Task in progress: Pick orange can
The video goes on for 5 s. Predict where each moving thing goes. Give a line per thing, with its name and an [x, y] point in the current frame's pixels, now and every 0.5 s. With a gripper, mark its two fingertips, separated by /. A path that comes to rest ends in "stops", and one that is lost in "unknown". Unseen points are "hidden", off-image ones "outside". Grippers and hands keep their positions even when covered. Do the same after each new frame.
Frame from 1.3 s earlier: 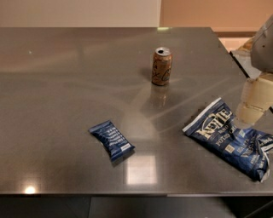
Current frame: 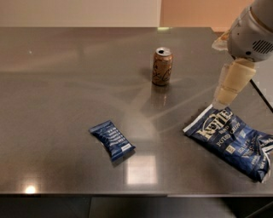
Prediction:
orange can: [162, 66] [162, 66] [162, 66] [162, 66] [162, 66] [162, 66] [162, 66] [163, 66] [165, 64] [168, 56] [174, 44]
robot gripper: [218, 106]/[214, 46] [204, 98]/[204, 43] [192, 91]/[197, 41] [181, 83]/[191, 39] [169, 73]/[184, 37] [162, 69]/[176, 38] [159, 67]/[170, 42] [160, 66]/[166, 50] [162, 64]/[166, 52] [166, 55]/[171, 43] [173, 43]/[177, 31]

